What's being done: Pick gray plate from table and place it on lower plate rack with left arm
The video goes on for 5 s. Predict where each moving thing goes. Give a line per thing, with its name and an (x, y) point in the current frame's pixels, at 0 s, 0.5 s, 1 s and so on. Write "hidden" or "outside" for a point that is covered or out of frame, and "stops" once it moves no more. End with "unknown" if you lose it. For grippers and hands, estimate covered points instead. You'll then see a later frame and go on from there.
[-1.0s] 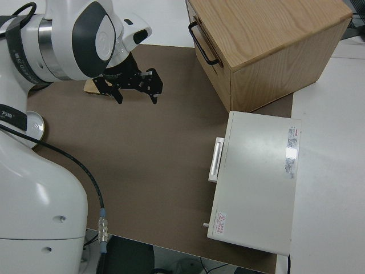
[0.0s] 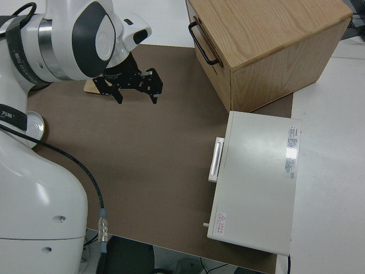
gray plate: (21, 132) (21, 132) (21, 132) (21, 132) (21, 132) (21, 133) (20, 131) (19, 127) (17, 123) hidden hidden

